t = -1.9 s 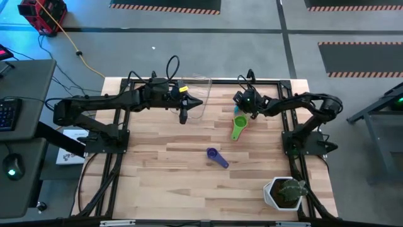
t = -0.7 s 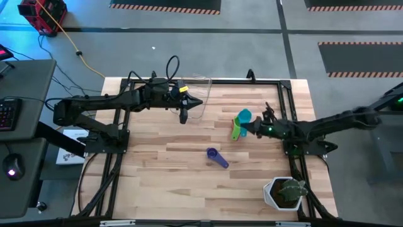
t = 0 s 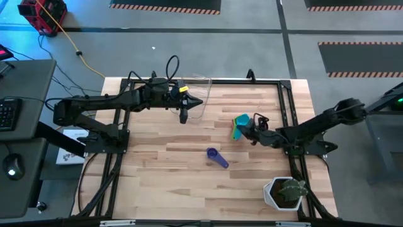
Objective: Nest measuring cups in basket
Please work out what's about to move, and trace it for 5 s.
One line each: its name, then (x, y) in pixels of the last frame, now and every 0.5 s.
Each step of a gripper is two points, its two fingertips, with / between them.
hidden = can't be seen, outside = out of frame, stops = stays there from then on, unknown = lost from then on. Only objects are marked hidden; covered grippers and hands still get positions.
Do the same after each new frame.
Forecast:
purple measuring cup: (217, 157) (217, 157) (217, 157) (217, 157) (217, 157) (217, 157) (217, 157) (218, 158) (227, 157) (240, 142) (239, 136)
robot's left gripper: (203, 102)/(203, 102) (203, 102)/(203, 102) (203, 102)/(203, 102) (203, 102)/(203, 102) (203, 102)/(203, 102) (201, 117)/(201, 117) (201, 116)/(201, 116) (194, 128)/(194, 128) (190, 124)/(190, 124) (193, 116)/(193, 116) (195, 111)/(195, 111)
robot's right gripper: (236, 126)/(236, 126) (235, 125)/(236, 127) (237, 129)/(239, 132) (240, 130)/(242, 133) (238, 133)/(240, 136) (231, 148)/(233, 149) (223, 157)/(227, 155) (218, 165)/(221, 161) (225, 168)/(225, 168) (237, 141)/(237, 141) (232, 128)/(232, 128)

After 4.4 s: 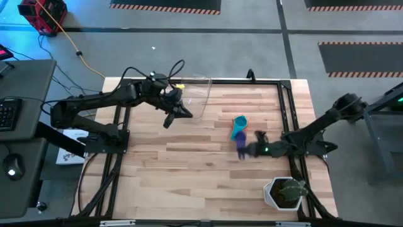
purple measuring cup: (241, 143) (240, 138) (239, 132) (238, 127) (238, 127) (239, 125) stops
robot's right gripper: (236, 153)/(236, 153) (231, 128)/(231, 128) (233, 128)/(233, 129) (233, 125)/(234, 130) (236, 126)/(237, 132) (238, 133)/(243, 137) (243, 137)/(248, 139) (244, 130)/(246, 134) (243, 127)/(244, 131) (243, 128)/(243, 129) (241, 129)/(241, 129)

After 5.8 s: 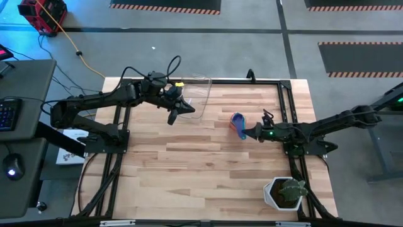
robot's right gripper: (242, 131)/(242, 131) (243, 131)/(243, 131) (242, 132)/(243, 135) (242, 128)/(243, 131) (232, 132)/(233, 132) (235, 133)/(235, 133) (241, 131)/(241, 131) (253, 125)/(253, 125) (248, 132)/(248, 132) (249, 132)/(249, 132) (254, 130)/(254, 130)

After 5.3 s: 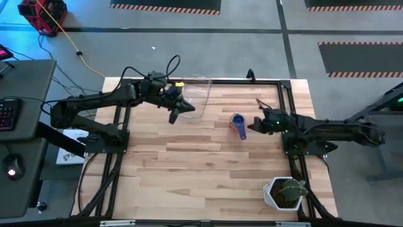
teal measuring cup: (239, 124) (239, 124) (239, 124) (239, 124) (238, 124) (238, 124) (236, 125) (227, 118) (204, 104) (190, 90) (188, 86)
purple measuring cup: (240, 125) (240, 125) (240, 125) (240, 125) (240, 126) (239, 126) (237, 125) (227, 118) (203, 103) (190, 89) (189, 85)
green measuring cup: (239, 125) (239, 125) (239, 125) (239, 125) (238, 125) (238, 125) (237, 125) (227, 119) (204, 104) (190, 91) (189, 87)
orange measuring cup: (237, 125) (237, 125) (237, 125) (237, 125) (237, 125) (237, 125) (237, 125) (229, 118) (206, 103) (192, 91) (190, 87)
robot's left gripper: (195, 109)/(195, 109) (195, 108)/(195, 108) (204, 104)/(204, 104) (212, 107)/(212, 107) (213, 105)/(213, 105) (213, 107)/(213, 107) (213, 108)/(213, 108) (208, 100)/(208, 100) (189, 79)/(189, 79) (176, 85)/(176, 85) (173, 87)/(173, 87)
robot's right gripper: (248, 127)/(248, 127) (248, 120)/(252, 122) (245, 127)/(249, 131) (242, 127)/(245, 130) (238, 129)/(242, 132) (232, 131)/(236, 133) (232, 133)/(234, 133) (230, 131)/(231, 131) (201, 115)/(201, 115) (184, 93)/(185, 93) (182, 93)/(182, 94)

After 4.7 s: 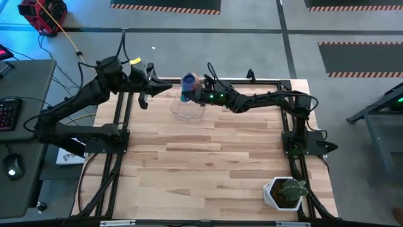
purple measuring cup: (188, 85) (189, 85) (185, 86) (188, 88) (186, 90) (187, 91) (189, 93) (190, 93) hidden hidden hidden
orange measuring cup: (191, 87) (190, 88) (186, 89) (188, 91) (188, 93) (189, 94) (191, 95) (191, 96) hidden hidden hidden
robot's right gripper: (183, 93)/(183, 93) (183, 89)/(183, 90) (179, 87)/(179, 89) (181, 90)/(182, 92) (182, 91)/(184, 94) (181, 92)/(183, 96) (184, 97)/(188, 101) (183, 99)/(187, 102) (185, 103)/(189, 107) (183, 102)/(187, 106) (190, 94)/(195, 94)

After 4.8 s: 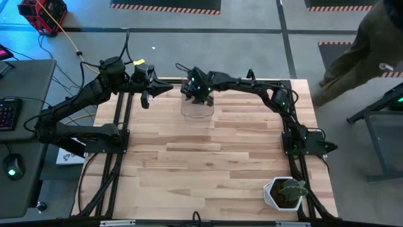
robot's left gripper: (173, 86)/(173, 86) (173, 86)/(173, 86) (173, 85)/(173, 85) (174, 87)/(174, 87) (173, 111)/(173, 111) (159, 117)/(159, 117) (158, 123)/(158, 123) (159, 124)/(159, 124) stops
robot's right gripper: (187, 101)/(192, 104) (207, 77)/(213, 74) (206, 74)/(211, 70) (219, 101)/(220, 98) (225, 117)/(225, 117) (228, 122)/(228, 122) (229, 129)/(229, 129) (242, 130)/(242, 130) (247, 136)/(247, 136) (249, 137)/(249, 137) (250, 139)/(250, 139)

